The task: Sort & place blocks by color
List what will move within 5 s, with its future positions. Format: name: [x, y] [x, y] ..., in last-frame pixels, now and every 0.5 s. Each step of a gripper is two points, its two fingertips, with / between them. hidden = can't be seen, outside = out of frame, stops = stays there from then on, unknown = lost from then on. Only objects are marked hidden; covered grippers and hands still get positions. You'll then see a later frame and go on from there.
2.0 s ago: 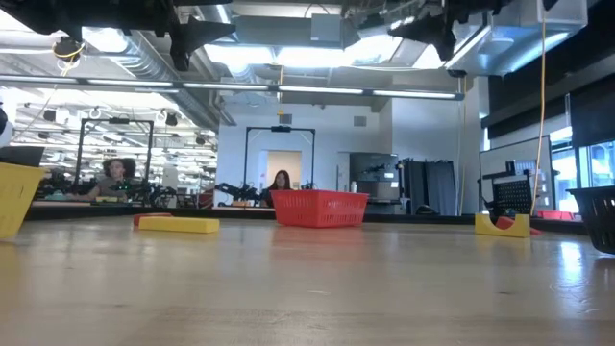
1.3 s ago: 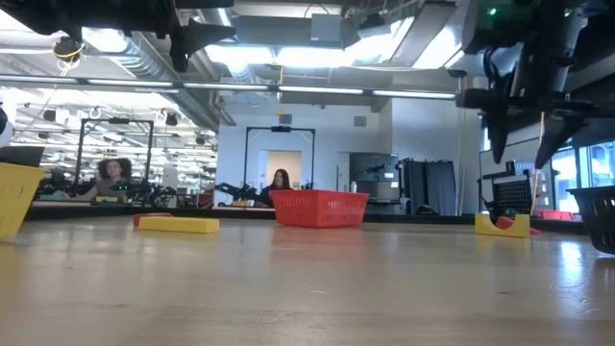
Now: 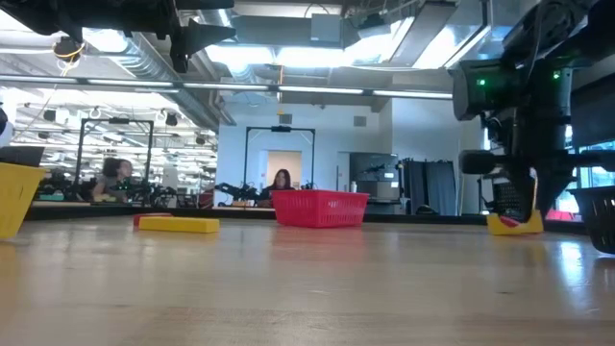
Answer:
yellow arch block: [515, 224] [437, 108] [407, 4] [396, 17] [347, 91] [334, 186] hidden hidden hidden hidden hidden
robot's left gripper: [236, 30]/[235, 5] [236, 31]/[235, 6] [236, 26]/outside [236, 25]/outside [236, 25]/outside [236, 26]/outside [236, 30]/[235, 5] [236, 30]/[235, 5] [236, 26]/[233, 0] [236, 26]/[231, 4] [240, 44]/[237, 20]
robot's right gripper: [531, 222]/[536, 222] [444, 115]/[446, 117] [406, 3]/[405, 7] [404, 7]/[404, 10] [348, 102]/[350, 104] [339, 190]/[341, 191] [339, 196]/[342, 197] [329, 184]/[342, 185] [357, 119]/[369, 130] outside/[378, 23] outside/[378, 21]

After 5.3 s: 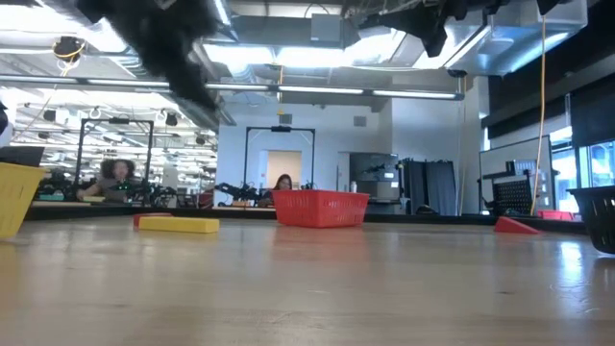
long yellow rectangular block: [179, 225] [179, 225] [183, 219] [191, 208] [213, 166] [265, 105] [305, 116] [310, 120] [316, 123] [345, 114] [345, 95]
robot's left gripper: [216, 110]/[207, 100] [185, 191]/[165, 189] [181, 223]/[157, 224] [180, 222]/[162, 227] [207, 160]/[203, 159] [253, 113]/[253, 112] [289, 131]/[289, 129] [295, 129]/[296, 127] [300, 124]/[302, 121] [263, 42]/[267, 22] outside
robot's right gripper: outside/[378, 22] outside/[379, 23] outside/[379, 23] outside/[381, 33] [381, 1]/[381, 39] [337, 63]/[351, 100] [320, 94]/[336, 130] [323, 102]/[334, 126] [326, 108]/[330, 116] [356, 112]/[360, 119] [353, 70]/[357, 76]

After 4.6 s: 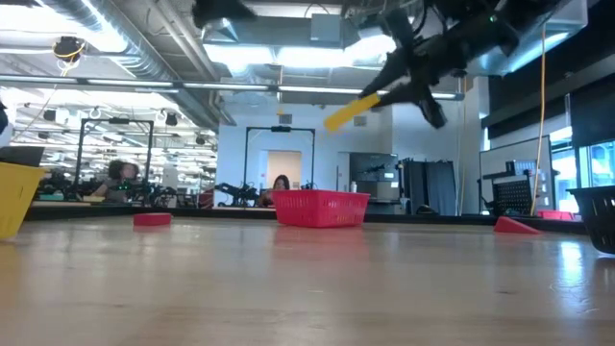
long yellow rectangular block: [352, 111] [343, 90] [335, 133] [326, 176] [317, 193] stops
robot's left gripper: [256, 15]/outside outside outside stops
robot's right gripper: [360, 100]/[364, 107] [350, 77]/[354, 82] [323, 144]/[327, 146] [325, 169]/[330, 171] [322, 168]/[332, 171] [333, 156]/[345, 160] [424, 137]/[433, 144] [391, 17]/[392, 49] [389, 7]/[388, 38] outside/[448, 41] outside

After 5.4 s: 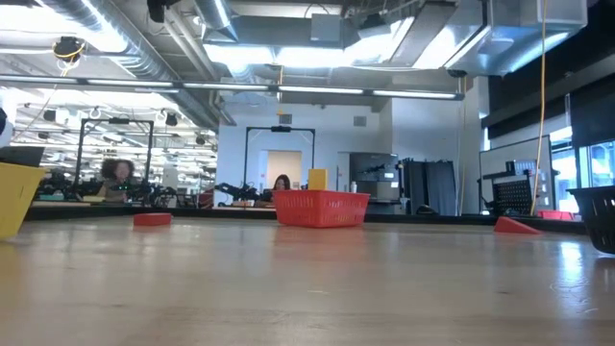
yellow wedge block: hidden hidden hidden hidden hidden [308, 4] [305, 13] [296, 28] [294, 16] [290, 8] [284, 3]
robot's left gripper: outside outside outside outside outside [286, 7]/outside [300, 22]/outside [304, 23]/outside [294, 8]/[290, 0] outside outside
robot's right gripper: outside outside outside outside outside outside/[308, 11] [309, 0]/[303, 29] [299, 16]/[296, 45] [300, 1]/[295, 30] outside/[292, 20] outside/[285, 8]

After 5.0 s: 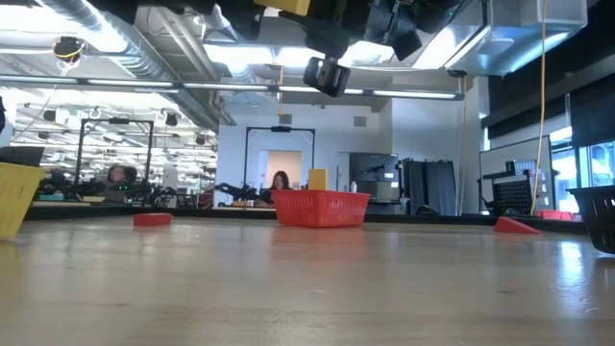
yellow wedge block: [284, 3] [283, 1] [250, 19] [204, 18] [217, 2] [222, 5] [238, 39] [273, 119] [300, 185] [299, 195] hidden
robot's left gripper: outside outside [250, 25]/[245, 19] [204, 20]/[203, 16] outside [218, 0]/outside [249, 42]/[250, 38] [288, 145]/[291, 143] [297, 180]/[300, 179] [295, 183]/[299, 182] [291, 157]/[299, 154]
robot's right gripper: outside/[285, 8] outside/[284, 6] outside/[318, 27] [426, 49]/[419, 90] [407, 21]/[404, 59] outside/[392, 8] outside/[392, 8] outside/[393, 11] outside/[393, 16] stops

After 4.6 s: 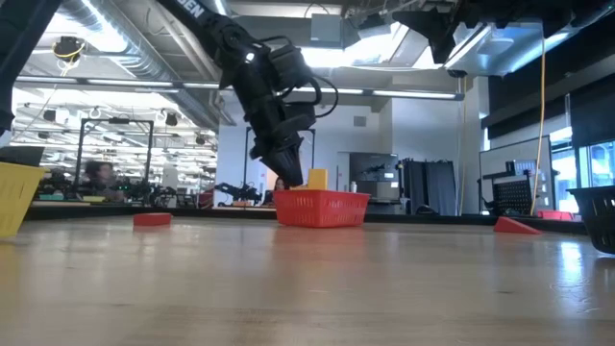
red wedge block: [514, 227] [514, 227] [514, 227] [514, 227] [514, 227] [514, 227] [514, 227] [504, 217] [451, 168] [362, 62] [335, 20]
robot's left gripper: [295, 183]/[300, 182] [286, 141]/[293, 137] [266, 61]/[272, 48] [226, 2]/outside outside outside outside outside outside [225, 0]/outside [262, 15]/outside
robot's right gripper: outside/[392, 18] outside/[392, 17] outside/[392, 17] outside/[392, 11] [413, 65]/[426, 87] [503, 184]/[516, 183] [500, 217]/[514, 215] [502, 235]/[513, 231] [464, 185]/[472, 189] [345, 34]/[348, 50] outside/[322, 4]

